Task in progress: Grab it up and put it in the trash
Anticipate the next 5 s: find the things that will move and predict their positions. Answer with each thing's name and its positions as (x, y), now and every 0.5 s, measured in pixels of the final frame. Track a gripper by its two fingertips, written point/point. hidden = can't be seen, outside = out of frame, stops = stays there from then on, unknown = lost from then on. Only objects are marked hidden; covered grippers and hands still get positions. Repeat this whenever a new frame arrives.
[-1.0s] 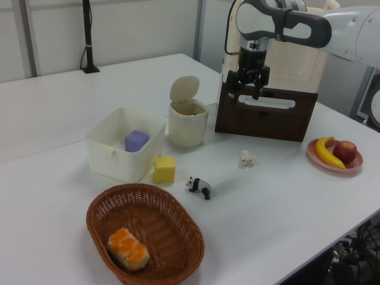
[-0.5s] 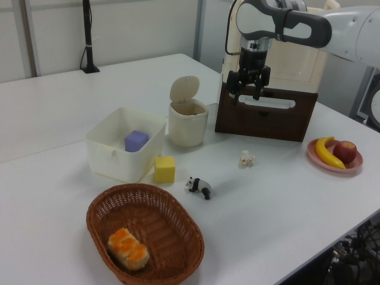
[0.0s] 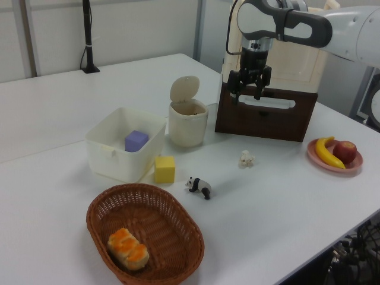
crumpled white paper: (246, 159) (246, 159) (246, 159) (246, 159) (246, 159) (246, 158) (244, 150) (220, 113) (201, 105) hidden hidden
gripper: (256, 99)/(235, 104) (257, 100)/(235, 104) (255, 107)/(234, 112) (254, 125)/(236, 132) (255, 142)/(238, 152) (250, 155)/(237, 164) (243, 150)/(241, 152) (220, 112)/(218, 113) (202, 99)/(197, 100) (207, 96)/(187, 98) (222, 99)/(200, 102)

